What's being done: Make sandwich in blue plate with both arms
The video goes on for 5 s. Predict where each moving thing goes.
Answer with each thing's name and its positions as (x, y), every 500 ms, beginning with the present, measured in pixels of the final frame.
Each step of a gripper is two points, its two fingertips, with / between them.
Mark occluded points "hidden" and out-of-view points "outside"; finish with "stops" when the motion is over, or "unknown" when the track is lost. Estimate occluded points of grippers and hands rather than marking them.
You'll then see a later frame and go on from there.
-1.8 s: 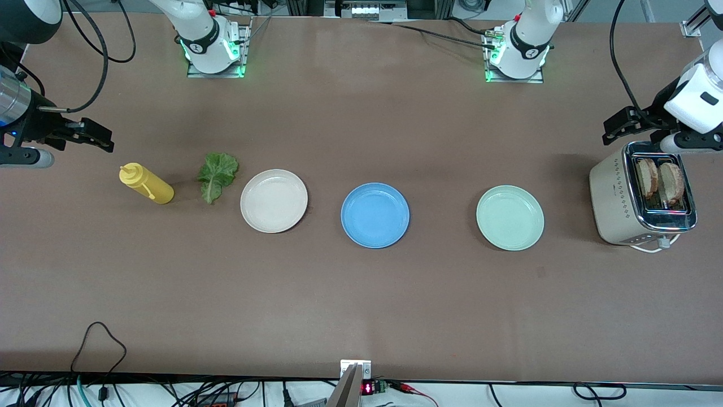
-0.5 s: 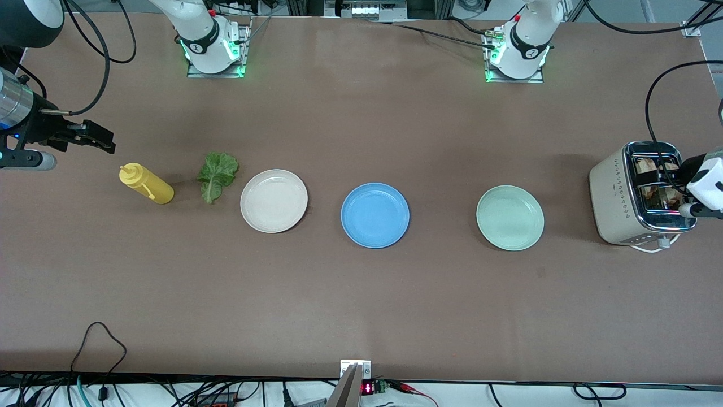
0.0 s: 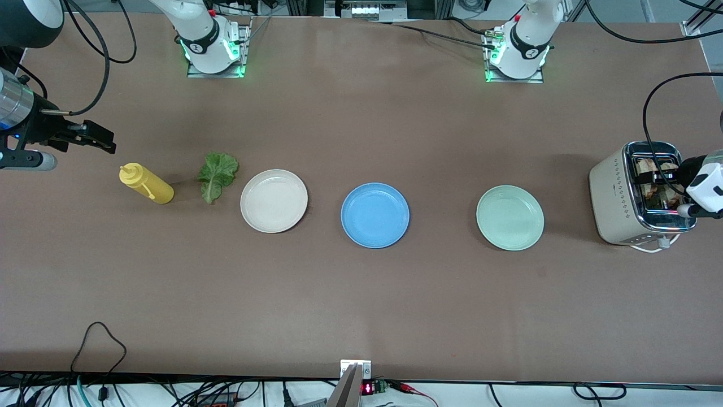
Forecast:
bread slice: (647, 179) (647, 178) (634, 165) (582, 160) (446, 176) (394, 192) (371, 201) (369, 207) (371, 211) stops
robot's left gripper: (637, 181)/(657, 180) (646, 177)/(649, 177) (682, 155)/(685, 154) (590, 152)/(594, 153) (451, 171)/(453, 171) (390, 188)/(392, 188) (373, 198)/(376, 198) (373, 209)/(384, 208) (385, 226)/(410, 227) (426, 237)/(456, 243) (492, 237)/(526, 240)
robot's right gripper: (68, 148)/(112, 150) (68, 148)/(112, 150) (68, 148)/(112, 150) (68, 148)/(112, 150) (70, 149)/(114, 151) (108, 159)/(147, 158) (137, 162)/(173, 163) (168, 159)/(201, 160) (184, 170)/(216, 171) (195, 184)/(224, 184) (190, 189)/(216, 189)

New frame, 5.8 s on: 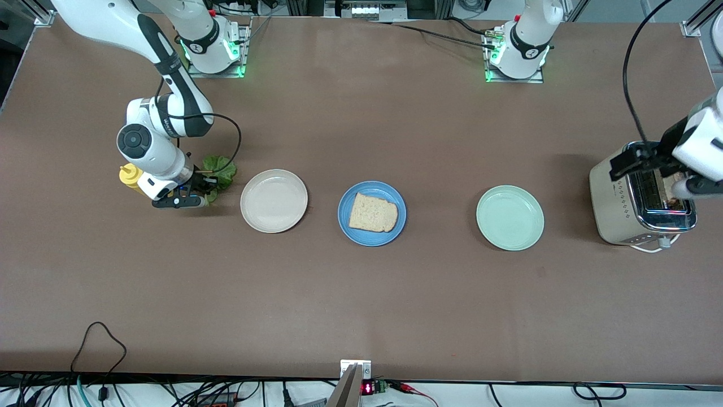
green lettuce leaf: (217, 175) (241, 174) (266, 174) (296, 177) (358, 203) (379, 215) stops
robot's left gripper: (612, 177)/(659, 174) (604, 152)/(648, 150) (600, 148)/(643, 146) stops
robot's right gripper: (205, 192)/(206, 192) (195, 190)/(197, 190) (211, 183)/(212, 183) (274, 188)/(275, 189) (333, 207)/(333, 208) (357, 216)/(357, 218) (352, 208)/(358, 227) (300, 197)/(320, 222) (236, 186)/(265, 205) (176, 163)/(211, 172) (114, 137)/(146, 132)

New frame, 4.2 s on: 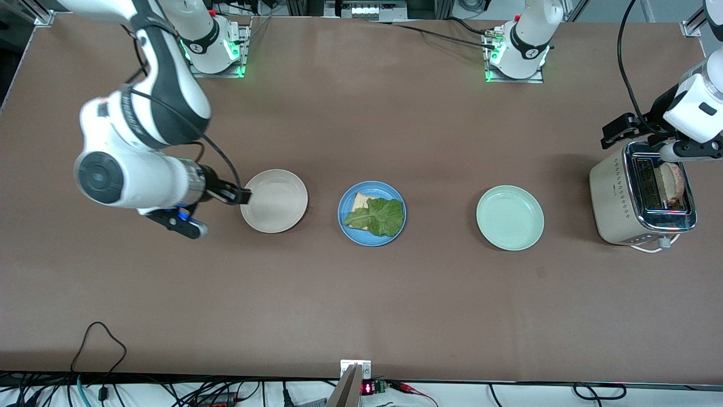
yellow mustard bottle: hidden (147, 183) (147, 183) (147, 183) (147, 183) (147, 183) (147, 183) (147, 184) (149, 186) (150, 189) (155, 197)
robot's right gripper: (215, 178)/(247, 193) (146, 148)/(180, 152) (102, 137)/(132, 125) (85, 156)/(111, 132) (101, 175)/(119, 148) (107, 181)/(123, 153) (119, 187)/(134, 161) (132, 195)/(146, 169) (140, 203)/(154, 177) (150, 209)/(163, 182) (158, 208)/(167, 189)

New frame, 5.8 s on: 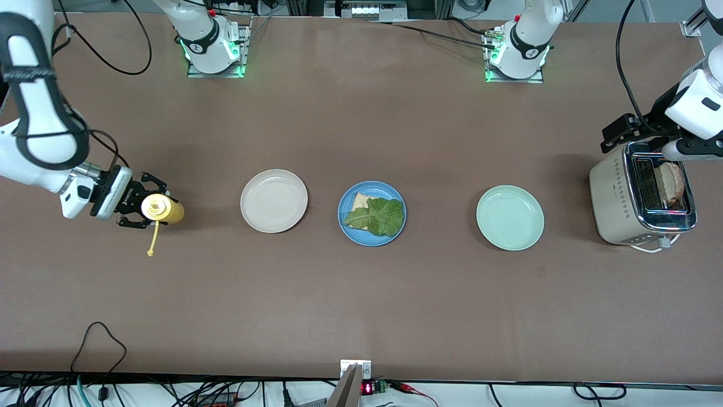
yellow mustard bottle: (163, 209) (202, 200) (260, 187) (300, 178) (318, 182) (295, 192) (240, 196) (178, 186) (147, 180) stops
robot's left gripper: (604, 149)/(648, 148) (601, 149)/(644, 148) (600, 149)/(644, 148) (601, 149)/(645, 148) (601, 149)/(645, 148) (601, 148)/(644, 148) (637, 166)/(679, 160) (661, 181)/(696, 175) (663, 180)/(699, 177) (658, 181)/(683, 179) (668, 179)/(673, 179)
robot's right gripper: (167, 222)/(176, 202) (195, 211)/(206, 191) (236, 195)/(249, 177) (283, 184)/(294, 167) (306, 192)/(315, 176) (282, 205)/(293, 189) (212, 205)/(224, 185) (167, 200)/(175, 179) (145, 197)/(151, 177) stops

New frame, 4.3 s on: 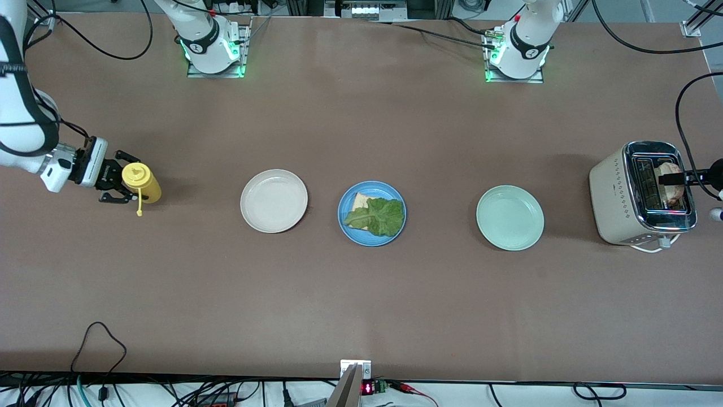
bread slice: (670, 182) (671, 181) (681, 168) (667, 153) (552, 161) (442, 182) (387, 197) (370, 204) (368, 206) stops
yellow mustard bottle: (141, 182) (146, 184) (140, 186) (134, 187) (130, 189) stops
robot's left gripper: (661, 180)/(693, 178) (663, 180)/(673, 180) (677, 178)/(682, 178) (688, 142)/(693, 142) (567, 147)/(571, 148) (448, 177)/(452, 177) (389, 187)/(393, 187) (376, 198)/(378, 198) (371, 198)/(373, 198) (376, 202)/(378, 202) (378, 206)/(390, 208)
robot's right gripper: (147, 197)/(152, 178) (152, 198)/(157, 180) (142, 203)/(151, 175) (127, 204)/(138, 176) (97, 208)/(112, 181) (58, 211)/(79, 181) (25, 202)/(54, 170) (55, 173)/(94, 148) (79, 145)/(122, 137) (69, 148)/(113, 143) (73, 147)/(117, 146)

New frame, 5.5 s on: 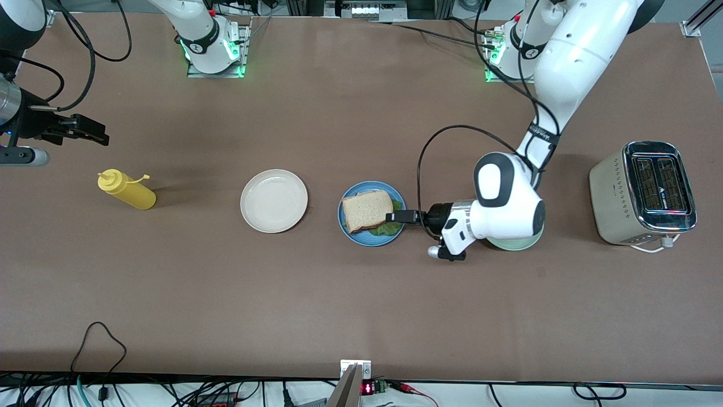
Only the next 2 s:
robot's left gripper: (386, 218)/(406, 222) (405, 215)/(432, 222) (487, 228)/(521, 236) (596, 205)/(642, 208) (614, 160)/(659, 160)

